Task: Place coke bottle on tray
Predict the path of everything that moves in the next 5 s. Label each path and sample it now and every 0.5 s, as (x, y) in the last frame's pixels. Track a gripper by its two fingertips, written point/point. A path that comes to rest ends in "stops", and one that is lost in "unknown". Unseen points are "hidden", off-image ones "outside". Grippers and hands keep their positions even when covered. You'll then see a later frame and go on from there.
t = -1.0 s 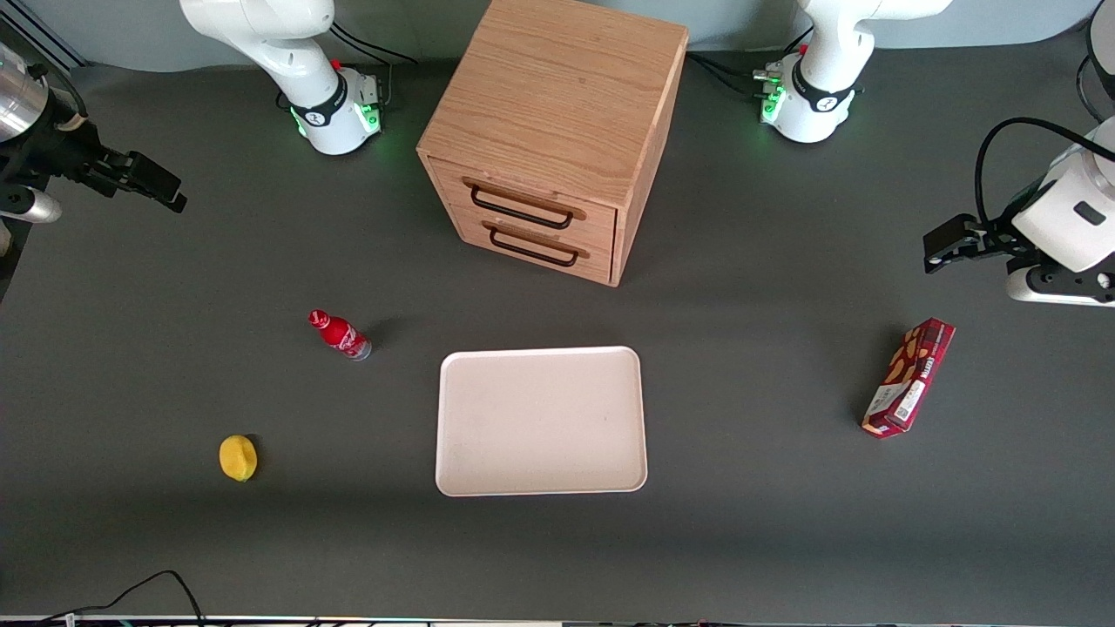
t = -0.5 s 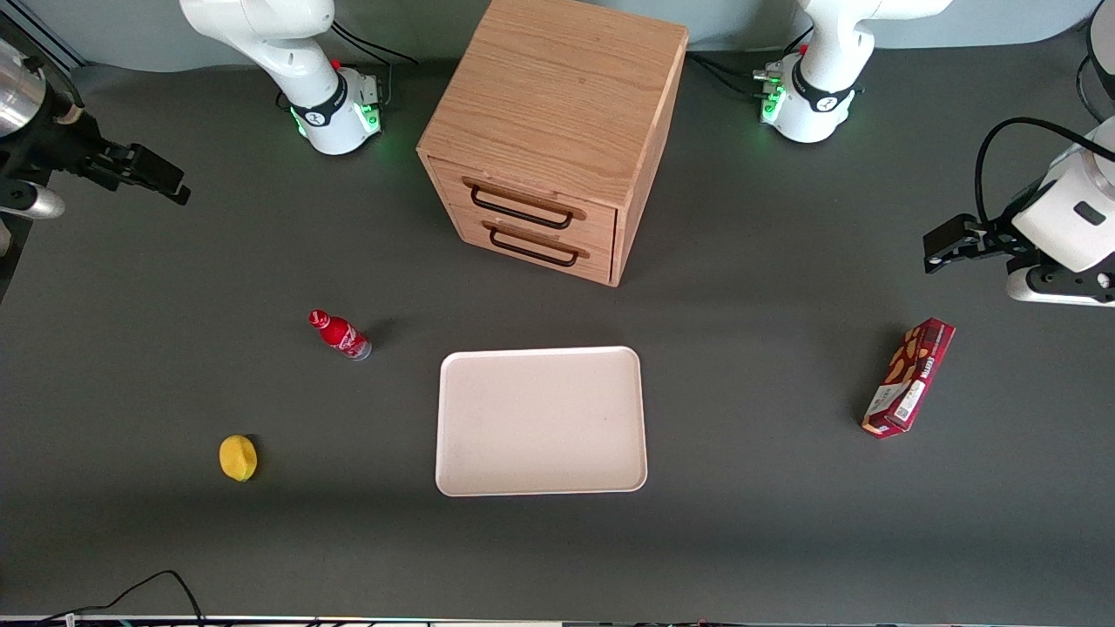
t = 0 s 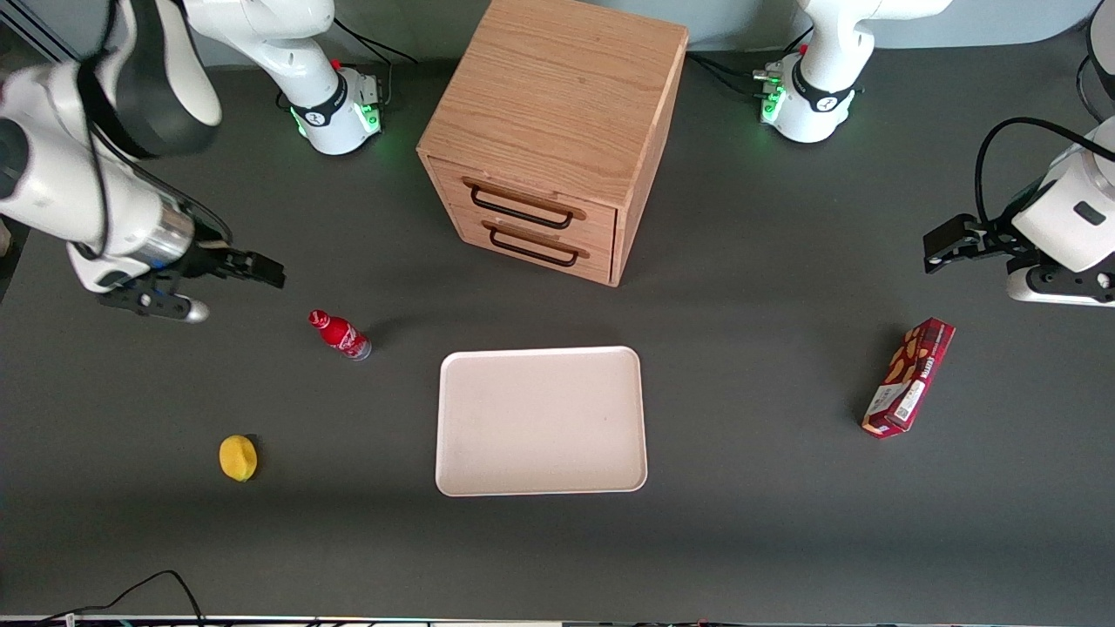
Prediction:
red coke bottle: (342, 336) (342, 336) (342, 336) (337, 334) (316, 324) (278, 317) (390, 411) (428, 432) (453, 446) stops
gripper: (228, 272)/(280, 280) (276, 317)/(321, 326) (300, 324)/(343, 333) (316, 326)/(333, 329) (282, 310)/(301, 313) (234, 296)/(256, 301) (369, 404)/(385, 415) (432, 432)/(446, 443) (423, 429)/(453, 451) (281, 315)/(343, 341) (126, 224)/(190, 238)

